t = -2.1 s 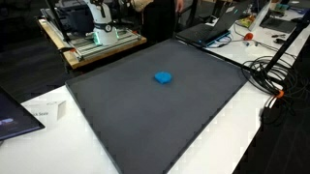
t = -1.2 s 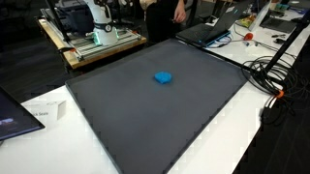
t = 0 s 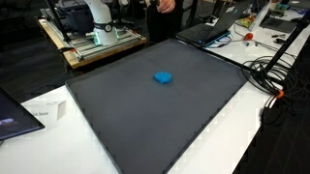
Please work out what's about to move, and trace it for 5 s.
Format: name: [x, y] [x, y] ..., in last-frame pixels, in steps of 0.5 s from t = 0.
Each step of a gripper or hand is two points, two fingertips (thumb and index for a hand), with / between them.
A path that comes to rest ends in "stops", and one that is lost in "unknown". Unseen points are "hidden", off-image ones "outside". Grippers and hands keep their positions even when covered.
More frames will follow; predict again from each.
white pen with green tip: [156, 3] [150, 4] [148, 4] [146, 4] [150, 4] [155, 9] [159, 16] [161, 20] [161, 20] [162, 20] [169, 25]
human hand: [158, 6]/[159, 12] [152, 6]/[153, 10] [154, 8]/[153, 12] [157, 11]/[156, 15] [168, 17]/[167, 20] outside outside outside outside [174, 7]/[176, 9] outside
gripper: [145, 7]/outside [143, 6]/outside [144, 3]/outside outside outside [157, 2]/[158, 1] [160, 12]/[161, 12] [160, 13]/[162, 12] [160, 13]/[162, 12] [161, 13]/[162, 12] [173, 15]/[175, 14]

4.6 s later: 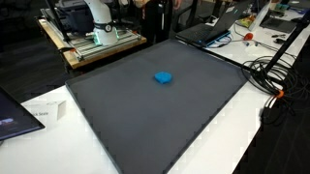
white pen with green tip: [162, 20] [171, 27] [179, 34] [183, 44] [184, 56] [183, 64] [181, 68] [181, 69] [182, 71] [183, 72] [185, 73]
human hand: [174, 7]/[176, 9] outside outside [178, 6]/[180, 8] [175, 3]/[177, 5] [166, 2]/[168, 5] [165, 3]/[167, 6] [163, 3]/[165, 7] [161, 4]/[162, 8] [163, 4]/[165, 8] [175, 5]/[177, 8]
gripper: [162, 13]/[164, 12] [175, 17]/[177, 16] [181, 26]/[183, 27] [186, 37]/[188, 37] [188, 50]/[190, 50] [187, 58]/[189, 59] [186, 63]/[187, 64] [186, 66]/[188, 67] [186, 66]/[187, 67] [187, 67]/[189, 68] [187, 68]/[190, 68]

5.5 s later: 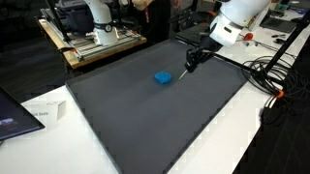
white pen with green tip: [184, 73] [177, 78] [174, 78] hidden hidden hidden [166, 74] [163, 72] [159, 69] [156, 68] [160, 70]
gripper: [187, 69]/[189, 69] [178, 75]/[181, 75] [175, 75]/[177, 74] [176, 78]/[178, 77] [173, 79]/[175, 78] [170, 77]/[172, 76] [161, 72]/[163, 71] [157, 70]/[159, 69] [153, 69]/[154, 67] [150, 69]/[151, 67] [154, 71]/[155, 69]

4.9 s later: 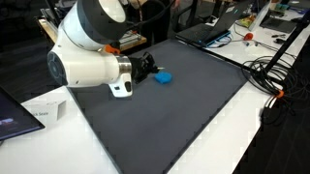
white pen with green tip: [159, 69] [166, 78] [169, 81] [164, 76] [159, 68] [159, 60] [160, 61] [160, 64] [154, 69] [153, 65] [157, 60]
gripper: [153, 70]/[154, 68] [161, 80]/[162, 78] [165, 80]/[167, 79] [158, 75]/[160, 74] [153, 63]/[155, 62] [157, 54]/[159, 53] [156, 54]/[158, 53] [158, 57]/[160, 56] [151, 62]/[154, 61] [151, 61]/[153, 61] [160, 44]/[162, 44]

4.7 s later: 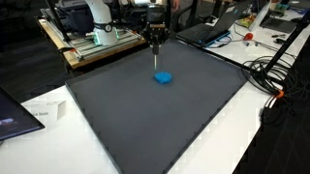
white pen with green tip: [155, 60] [159, 59] [162, 58] [165, 57] [165, 64] [164, 69] [163, 71] [162, 73] [162, 73] [164, 67] [165, 64]
gripper: [155, 53]/[157, 53] [162, 40]/[165, 40] [164, 42]/[166, 41] [165, 50]/[168, 50] [166, 58]/[168, 58] [164, 63]/[166, 63] [162, 66]/[164, 66] [162, 68]/[164, 68] [162, 67]/[164, 67] [163, 60]/[166, 59] [165, 57]/[167, 57]

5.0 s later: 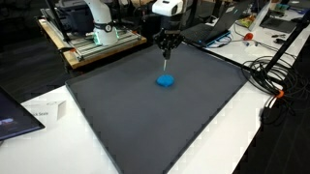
white pen with green tip: [165, 64] [168, 64] [170, 66] [171, 70] hidden hidden hidden hidden [166, 98] [168, 92] [167, 85]
gripper: [165, 57]/[167, 57] [167, 55]/[170, 55] [169, 58]/[172, 58] [169, 66]/[172, 66] [166, 75]/[169, 75] [165, 83]/[168, 83] [163, 87]/[166, 87] [162, 92]/[165, 92] [160, 97]/[163, 97] [162, 91]/[164, 91] [162, 79]/[164, 79]

